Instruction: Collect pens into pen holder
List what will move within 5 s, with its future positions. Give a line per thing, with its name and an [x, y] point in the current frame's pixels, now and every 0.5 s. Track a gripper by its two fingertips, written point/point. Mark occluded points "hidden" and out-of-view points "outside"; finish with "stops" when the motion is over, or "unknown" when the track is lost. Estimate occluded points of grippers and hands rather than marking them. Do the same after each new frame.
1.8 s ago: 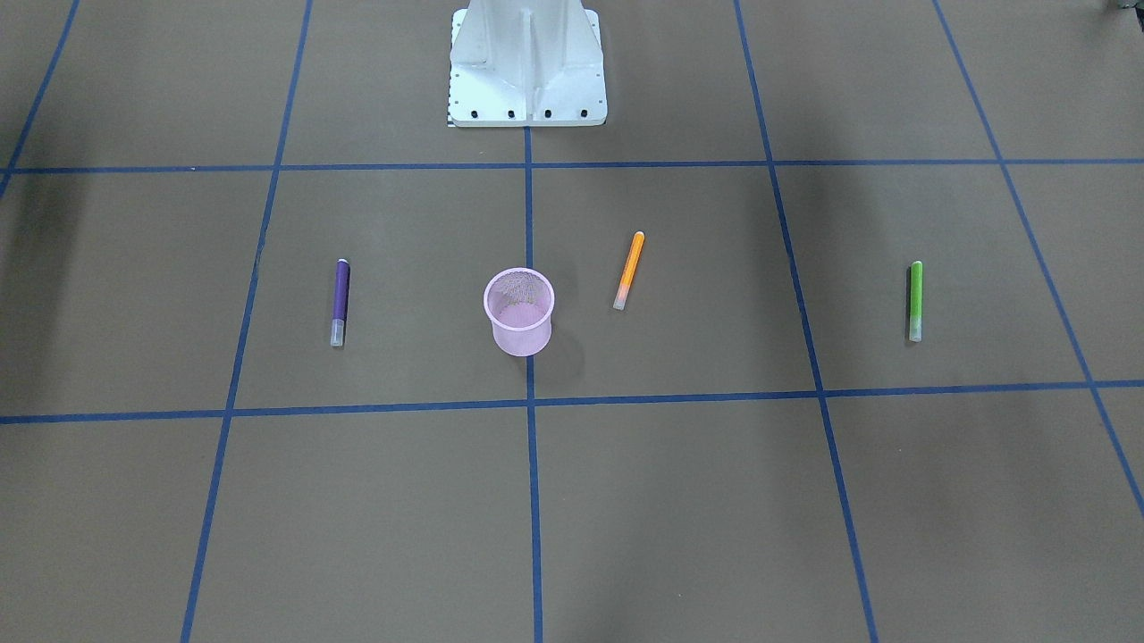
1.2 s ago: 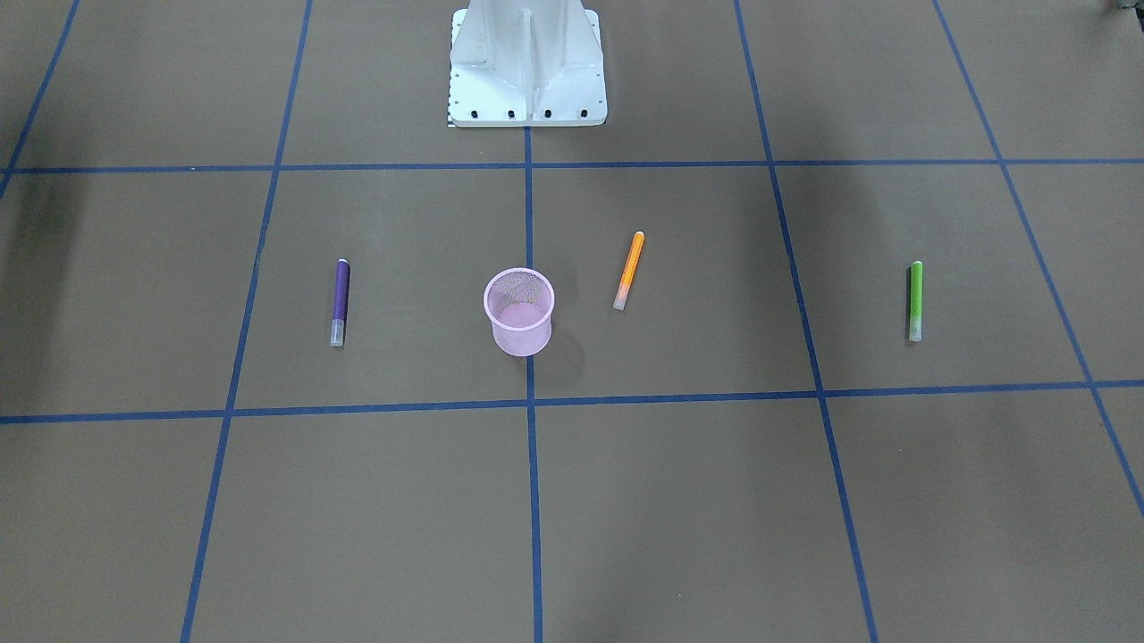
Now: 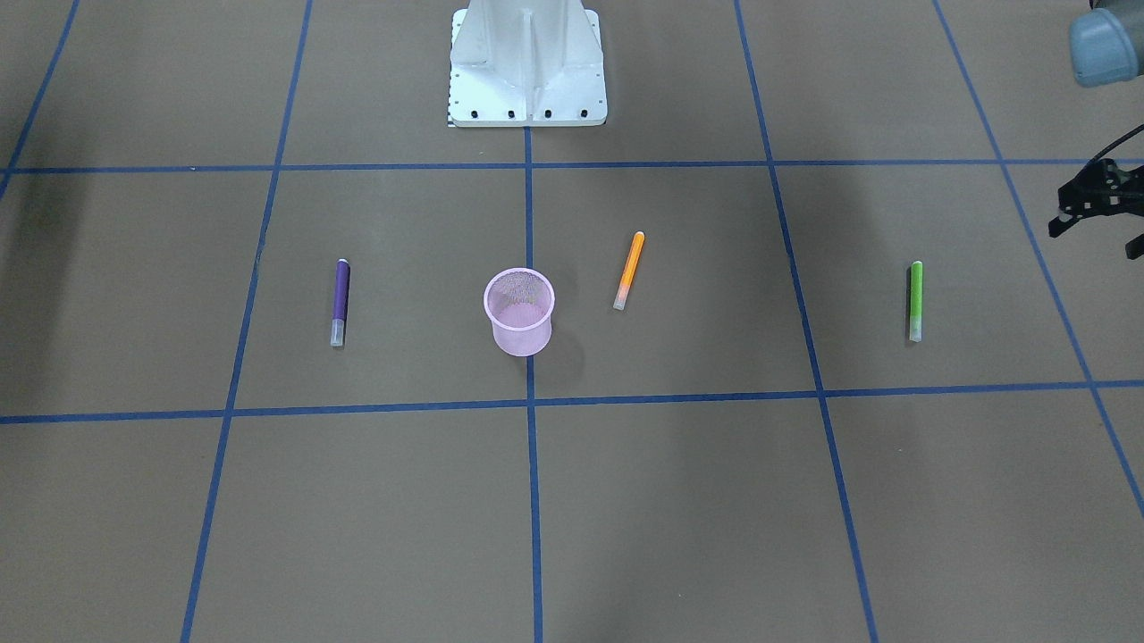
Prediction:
robot's left gripper: [1128, 255]/[1056, 234] [1031, 265]/[966, 251] [979, 291]/[917, 280] [961, 312]/[901, 301] [943, 319]/[888, 309] [934, 322]/[890, 314] [927, 321]/[896, 316] [926, 322]/[896, 316] [925, 322]/[899, 317] [916, 321]/[905, 319] [905, 317]/[894, 314]

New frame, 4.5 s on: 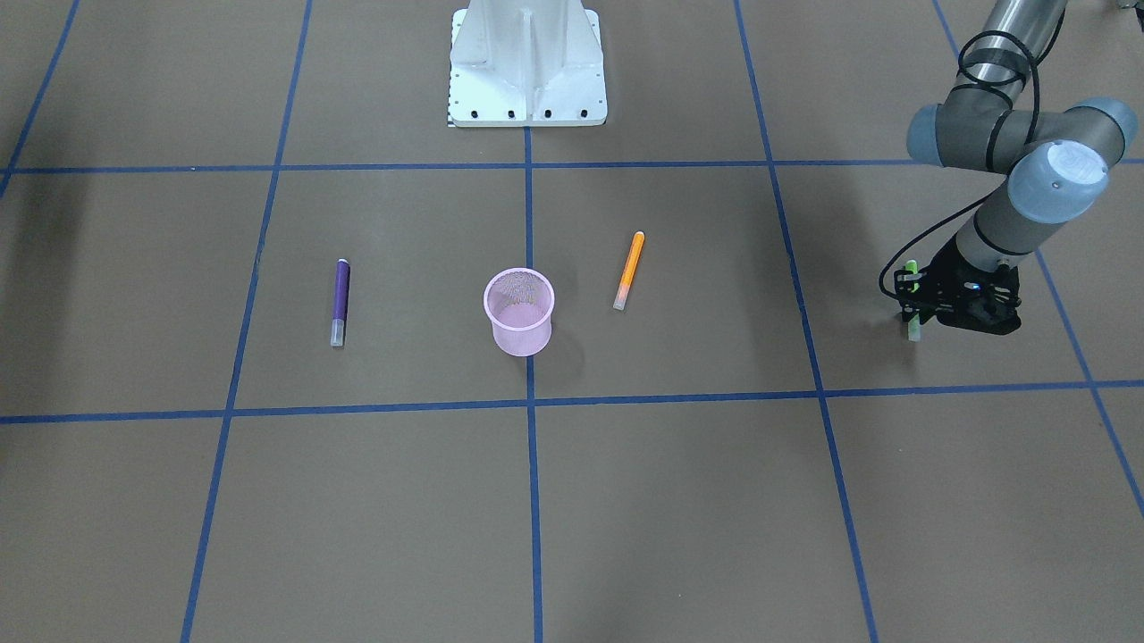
green highlighter pen: [913, 300] [900, 297] [877, 309] [853, 323] [841, 332] [837, 338] stops
robot's left gripper: [916, 321]/[905, 319] [906, 316]/[894, 314] [893, 331]/[880, 328] [861, 345]/[847, 341] [847, 354]/[833, 350] [844, 362]/[830, 358] stops

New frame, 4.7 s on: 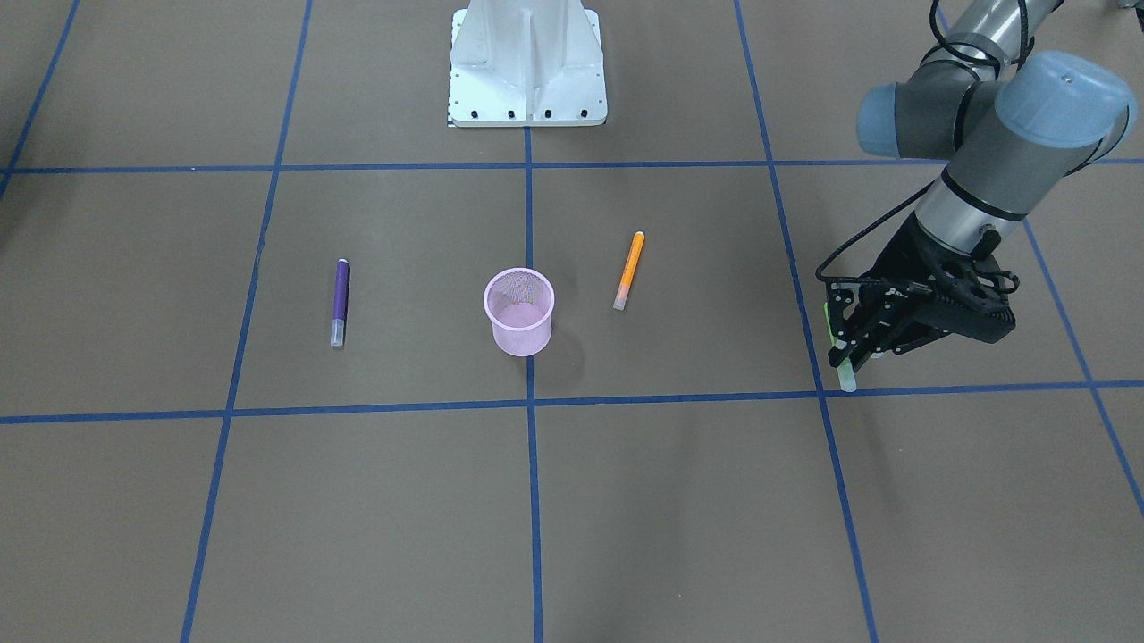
green highlighter pen: [838, 345] [838, 345] [838, 345] [838, 345] [838, 345] [838, 345] [838, 345] [820, 340] [747, 324] [674, 307] [602, 286]
robot's left gripper: [846, 368]/[832, 364] [846, 369]/[832, 364] [846, 369]/[832, 364] [846, 369]/[832, 364] [846, 368]/[832, 364] [847, 368]/[833, 364] [847, 368]/[833, 364] [840, 368]/[826, 364] [813, 362]/[798, 357] [694, 329]/[680, 322] [588, 295]/[575, 287]

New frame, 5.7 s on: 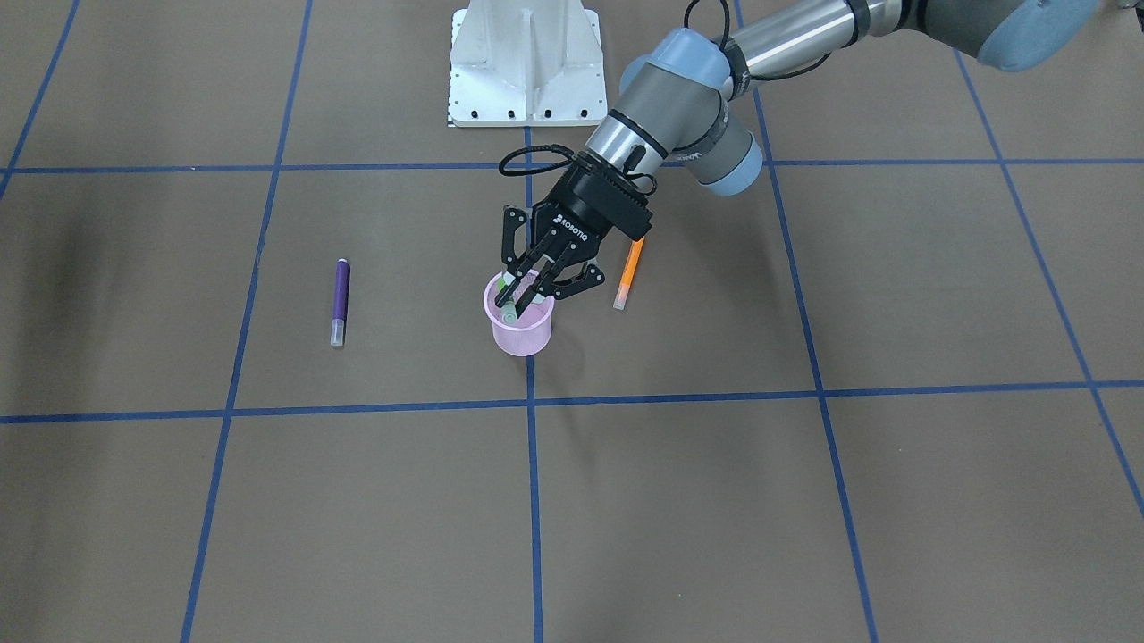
yellow highlighter pen: hidden hidden hidden hidden hidden hidden hidden [46, 361] [106, 355] [189, 347] [272, 339]
robot's left gripper: [510, 315]/[497, 307] [516, 328]/[504, 320] [520, 330]/[509, 323] [526, 327]/[495, 306] [538, 326]/[484, 289] [603, 339]/[543, 308] [648, 275]/[587, 253] [644, 263]/[586, 243] [642, 267]/[588, 249] [650, 280]/[597, 262] [655, 284]/[598, 267]
robot's right gripper: outside outside outside outside outside outside outside [12, 372]/outside [159, 358]/[146, 368] [239, 349]/[227, 358] [279, 342]/[268, 351]

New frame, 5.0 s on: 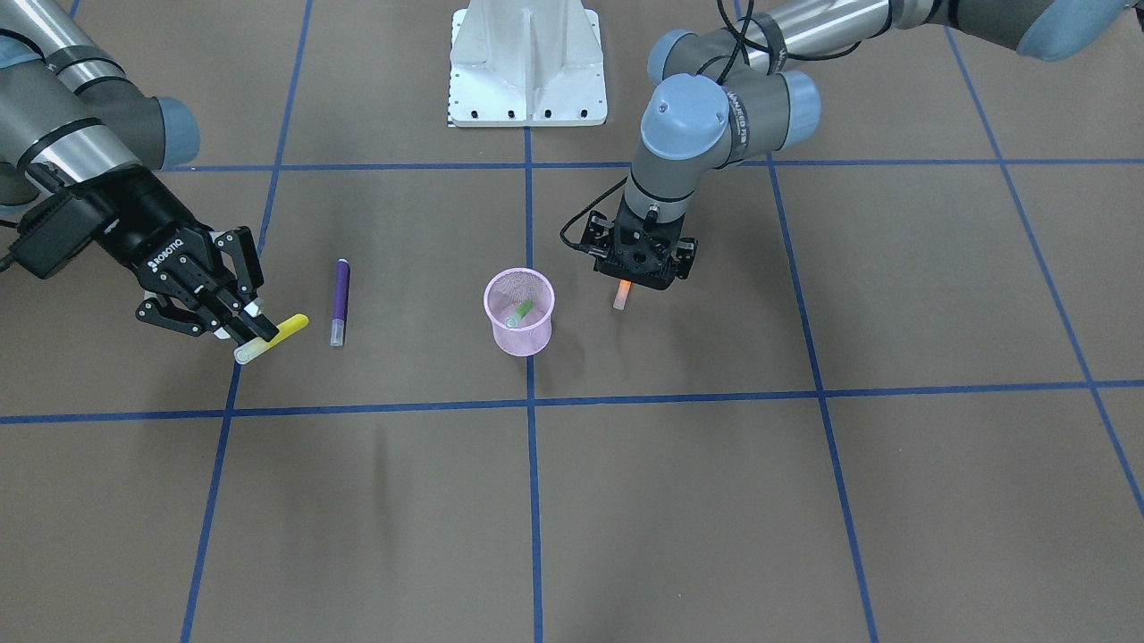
orange highlighter pen: [629, 270] [629, 270] [629, 270] [629, 270] [629, 270] [628, 270] [628, 270] [638, 274] [648, 278] [660, 282] [675, 287]
yellow highlighter pen: [272, 339] [289, 334] [301, 330] [302, 330] [303, 329] [305, 327] [308, 324] [343, 312] [378, 301] [415, 295] [455, 300]
robot's left gripper: [655, 284]/[598, 267] [648, 283]/[598, 267] [641, 285]/[601, 273] [640, 292]/[604, 281] [636, 291]/[607, 283] [636, 292]/[610, 285] [628, 288]/[615, 285] [623, 282]/[613, 280] [630, 285]/[619, 282] [670, 301]/[657, 296] [694, 307]/[681, 303]
robot's right gripper: [279, 342]/[268, 352] [303, 336]/[291, 346] [310, 333]/[299, 343] [311, 333]/[300, 342] [312, 331]/[301, 341] [312, 329]/[301, 339] [313, 327]/[301, 337] [313, 322]/[302, 332] [352, 305]/[341, 316] [467, 281]/[456, 291] [526, 276]/[515, 285]

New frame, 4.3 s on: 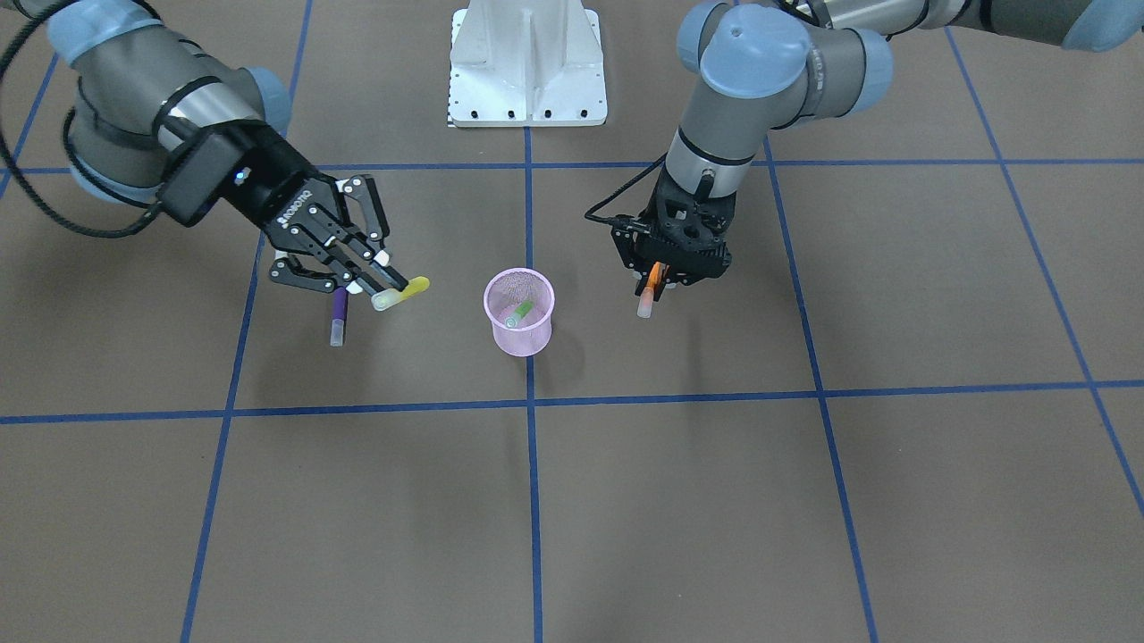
orange highlighter pen: [654, 280] [669, 285] [684, 290] [699, 295] [705, 297] [697, 290] [671, 268] [644, 247] [598, 250] [566, 270] [547, 286]
yellow highlighter pen: [400, 293] [441, 298] [481, 304] [520, 309] stops
robot's left gripper: [653, 296]/[641, 293] [690, 306]/[677, 301] [696, 309]/[683, 304] [698, 310]/[685, 305] [704, 311]/[690, 306] [720, 299]/[705, 295] [724, 275]/[709, 271] [655, 260]/[641, 255] [604, 264]/[590, 258] [568, 280]/[554, 275] [553, 297]/[540, 292]
robot's right gripper: [420, 291]/[409, 302] [521, 269]/[510, 278] [525, 288]/[514, 296] [533, 286]/[513, 300] [550, 248]/[486, 290] [476, 273]/[403, 298] [385, 296]/[310, 301] [363, 303]/[291, 301] [352, 322]/[282, 320] [368, 332]/[302, 334] [372, 329]/[307, 330]

